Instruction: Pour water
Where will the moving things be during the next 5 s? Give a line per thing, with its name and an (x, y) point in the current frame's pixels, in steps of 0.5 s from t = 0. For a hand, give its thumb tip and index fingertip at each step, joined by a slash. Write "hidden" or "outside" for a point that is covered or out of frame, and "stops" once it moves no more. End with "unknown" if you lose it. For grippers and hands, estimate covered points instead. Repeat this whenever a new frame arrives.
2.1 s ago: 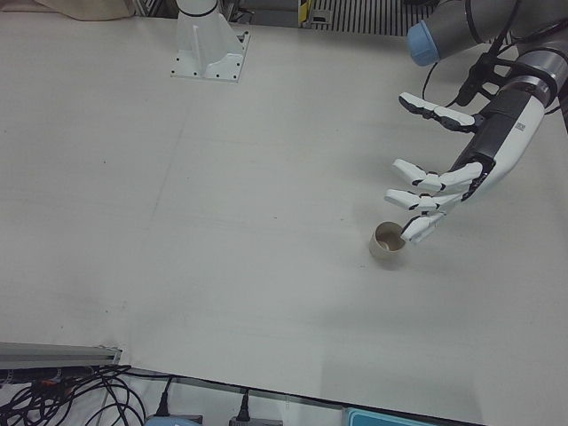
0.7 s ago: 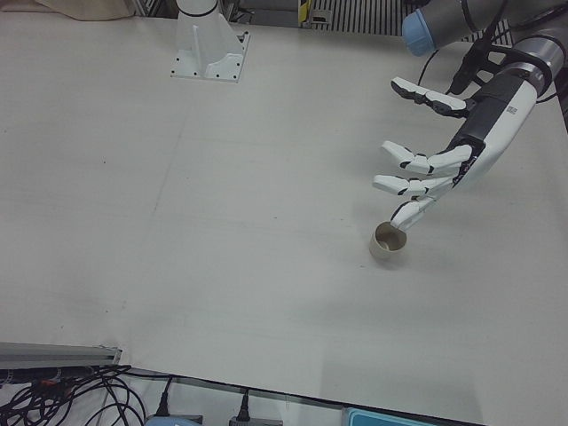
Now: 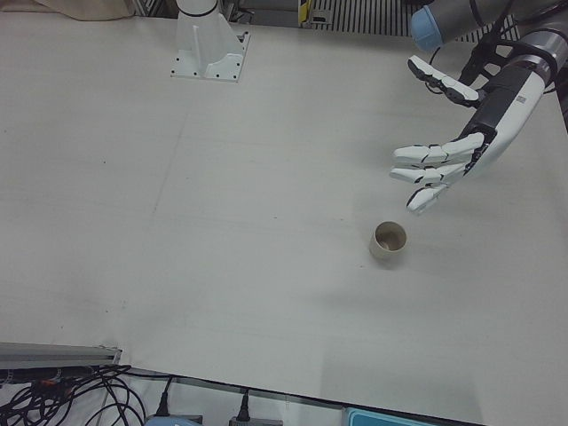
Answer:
right robot hand: (409, 60)/(394, 155) (424, 113)/(428, 198) (429, 151)/(443, 228) (422, 169)/(434, 243) (415, 187)/(424, 257) (408, 199)/(415, 268) (401, 200)/(408, 270) (394, 203)/(400, 274) (387, 207)/(391, 277) (381, 210)/(384, 279) (375, 211)/(375, 268)

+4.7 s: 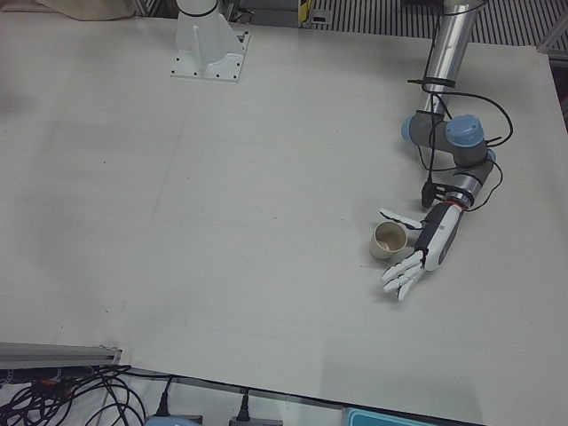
beige cup: (388, 241) (383, 239) (379, 237) (367, 235) (356, 232) (341, 226) (319, 210) (305, 203) (293, 197) (290, 197) (287, 196)
right robot hand: (380, 210)/(382, 279) (372, 212)/(372, 263) (365, 213)/(361, 248) (351, 215)/(350, 244) (338, 218)/(339, 241) (323, 214)/(325, 234) (304, 197)/(303, 219) (291, 188)/(288, 210) (281, 181)/(276, 203) (277, 181)/(273, 203) (274, 180)/(269, 203)

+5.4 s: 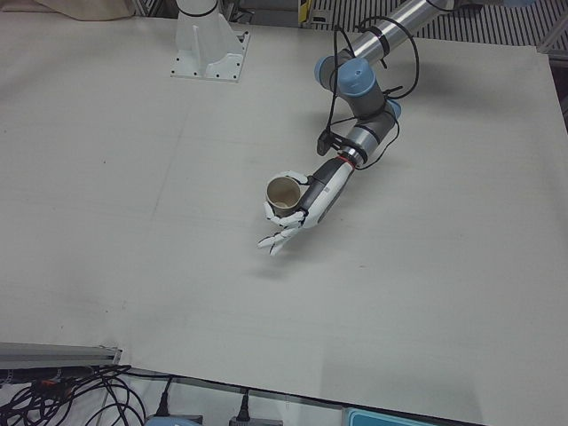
beige cup: (284, 196) (285, 196) (286, 197) (281, 197) (231, 192) (181, 188) (138, 176) (98, 161) (78, 155) (67, 154) (56, 153)
right robot hand: (271, 180)/(266, 202) (271, 180)/(267, 203) (272, 181)/(268, 203) (267, 181)/(263, 203) (220, 176)/(211, 197) (174, 172)/(159, 191) (133, 161)/(116, 178) (97, 147)/(76, 162) (77, 142)/(55, 156) (67, 141)/(43, 156) (56, 140)/(31, 155)

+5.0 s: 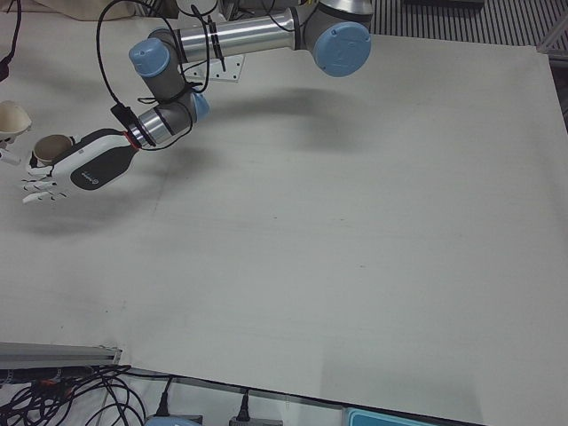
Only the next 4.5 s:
beige cup: (56, 153) (87, 149) (119, 146) (160, 173) (202, 200) (243, 228) (289, 235) (336, 239) (356, 244) (371, 248)
right robot hand: (56, 140)/(31, 155) (84, 135)/(62, 151) (113, 130)/(93, 146) (153, 157)/(135, 175) (193, 184)/(178, 203) (233, 210)/(220, 232) (279, 217)/(268, 240) (326, 221)/(318, 245) (342, 225)/(338, 250) (355, 229)/(354, 255)

